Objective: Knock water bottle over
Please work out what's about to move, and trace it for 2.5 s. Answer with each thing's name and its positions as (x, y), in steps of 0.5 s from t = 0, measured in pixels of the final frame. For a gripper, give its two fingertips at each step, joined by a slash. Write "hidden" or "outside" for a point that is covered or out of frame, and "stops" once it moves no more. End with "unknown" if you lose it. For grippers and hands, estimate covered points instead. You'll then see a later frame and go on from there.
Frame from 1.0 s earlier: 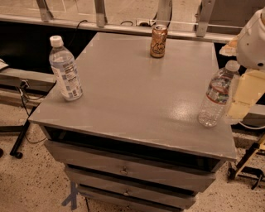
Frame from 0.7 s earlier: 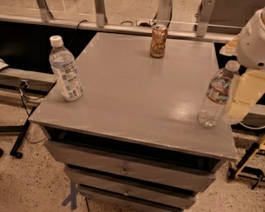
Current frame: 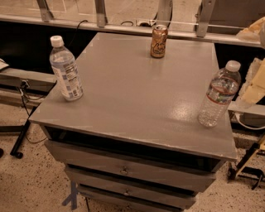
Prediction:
clear water bottle with red-edged label: (219, 95) (219, 95) (219, 95) (217, 93) (210, 88) (180, 84)
robot gripper: (238, 36)/(240, 105) (248, 47)/(245, 108) (248, 61)/(242, 116) (224, 67)/(223, 116) (207, 68)/(199, 114) (186, 68)/(176, 109)

